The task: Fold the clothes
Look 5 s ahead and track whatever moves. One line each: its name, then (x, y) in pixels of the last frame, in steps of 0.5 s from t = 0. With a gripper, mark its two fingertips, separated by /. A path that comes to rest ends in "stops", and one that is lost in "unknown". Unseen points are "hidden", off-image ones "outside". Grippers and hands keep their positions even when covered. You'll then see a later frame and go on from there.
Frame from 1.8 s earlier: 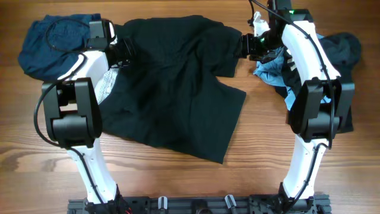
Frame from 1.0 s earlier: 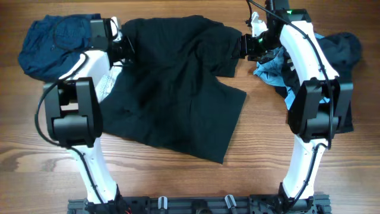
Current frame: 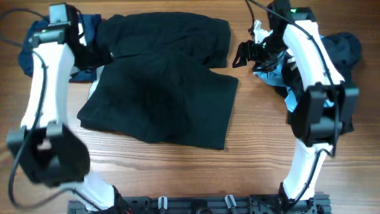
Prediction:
black shorts: (160, 81) (160, 81) (160, 81) (160, 81) (162, 80) (164, 81) (172, 87) (170, 99) (175, 93) stops
robot's left gripper: (78, 72)/(107, 61) (71, 110)/(102, 93) (74, 129)/(100, 111) (85, 132)/(107, 115) (88, 122)/(102, 110) (104, 121)/(104, 121) (103, 133)/(103, 133) (98, 130)/(98, 130) (104, 78)/(104, 78) (94, 77)/(115, 62) (79, 99)/(107, 82)
robot's right gripper: (235, 64)/(253, 68) (219, 108)/(242, 110) (206, 146)/(227, 148) (203, 143)/(224, 147) (206, 142)/(221, 145) (222, 145)/(222, 145) (251, 137)/(251, 137) (257, 118)/(258, 118) (239, 74)/(239, 74) (228, 65)/(251, 67) (240, 70)/(268, 72)

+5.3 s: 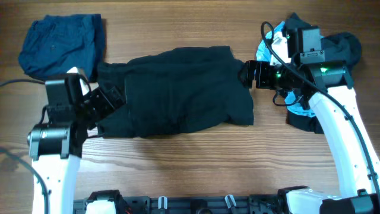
black shorts: (175, 93) (175, 93) (175, 93) (175, 93) (175, 93) (175, 93) (175, 93) (175, 93) (186, 92) (193, 93) (175, 97)
robot's left gripper: (93, 107)/(119, 90) (105, 100)/(129, 84) (106, 99)/(131, 83) (112, 90)/(136, 79) (119, 83)/(144, 78) (125, 78)/(150, 75) (120, 75)/(145, 72) (124, 83)/(144, 80) (128, 91)/(142, 88) (125, 83)/(141, 80) (94, 66)/(111, 61)
robot's right gripper: (239, 76)/(266, 78) (239, 79)/(267, 79) (239, 81)/(267, 82) (234, 79)/(260, 80) (235, 84)/(258, 85) (235, 87)/(255, 86) (230, 87)/(249, 87) (230, 90)/(242, 91) (240, 89)/(240, 89) (249, 77)/(249, 78) (198, 79)/(198, 79)

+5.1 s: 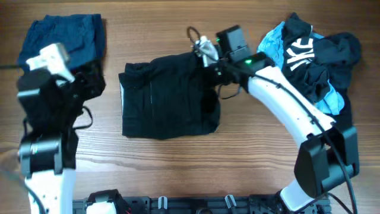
black shorts: (170, 98) (163, 96) (163, 96) (163, 96) (163, 96) (163, 96) (163, 97) (155, 107) (148, 117) (143, 119) (138, 120)
robot's left gripper: (82, 67)/(99, 61) (79, 78)/(94, 71) (82, 80)/(97, 73) (96, 80)/(108, 74) (81, 86)/(94, 78) (81, 88)/(95, 79) (81, 88)/(95, 79) (79, 86)/(93, 77) (80, 86)/(93, 78) (90, 86)/(103, 78) (88, 85)/(102, 78)
robot's right gripper: (188, 80)/(188, 80) (152, 97)/(152, 97) (141, 94)/(160, 83) (165, 81)/(187, 76) (146, 88)/(169, 88) (157, 94)/(166, 95) (168, 103)/(169, 103) (145, 128)/(145, 128) (159, 97)/(188, 98) (177, 108)/(198, 114) (156, 121)/(169, 124)

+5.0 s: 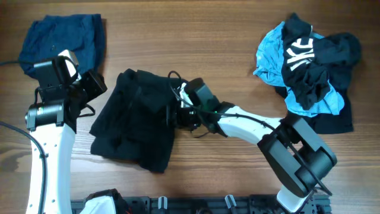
black shorts: (138, 120) (138, 114) (138, 114) (138, 114) (138, 114) (138, 115) (135, 114) (132, 114) (121, 82) (107, 43) (66, 4)
robot's left gripper: (88, 85)/(102, 78) (98, 91)/(106, 87) (139, 103)/(145, 103) (160, 107)/(180, 110) (153, 111)/(173, 116) (148, 114)/(172, 122) (161, 107)/(188, 116) (148, 113)/(171, 120) (149, 111)/(149, 111) (108, 30)/(108, 30) outside
robot's right gripper: (156, 121)/(169, 124) (161, 95)/(180, 98) (222, 65)/(240, 75) (241, 61)/(258, 73) stops

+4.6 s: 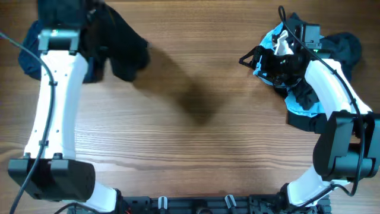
black shorts: (104, 36) (54, 2) (40, 7) (52, 15) (60, 29) (64, 40) (64, 40) (57, 47) (59, 48) stops
folded navy blue garment: (62, 48) (62, 48) (62, 48) (62, 48) (63, 52) (64, 57) stops
robot's left gripper: (97, 17)/(97, 17) outside outside outside (61, 47)/(61, 47) (33, 46)/(47, 26) (40, 34)/(40, 34) (41, 66)/(41, 66) (46, 26)/(50, 24) (79, 60)/(79, 60) (62, 50)/(75, 43)
robot's right gripper: (241, 61)/(258, 73) (241, 63)/(258, 75) (241, 64)/(258, 76) (241, 64)/(259, 76) (243, 63)/(261, 75) (243, 63)/(261, 75) (242, 62)/(261, 73) (242, 61)/(260, 73) (242, 60)/(260, 72) (242, 58)/(260, 69) (243, 37)/(260, 45)

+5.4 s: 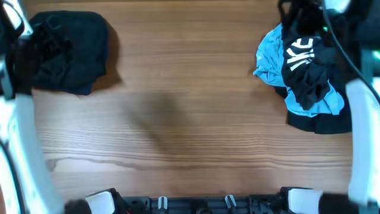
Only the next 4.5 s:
robot's left gripper: (30, 47)/(65, 32) (9, 84)/(55, 67) outside/(51, 97) (17, 131)/(65, 113) (17, 131)/(65, 114) (28, 122)/(79, 119) (86, 100)/(121, 103) (95, 107)/(128, 109) (104, 113)/(134, 114) (104, 113)/(134, 114)
robot's right gripper: (284, 2)/(318, 6) (337, 12)/outside (378, 40)/outside (336, 78)/outside (330, 75)/(378, 87) (322, 67)/(367, 78) (305, 60)/(345, 68) (293, 62)/(328, 68) stops

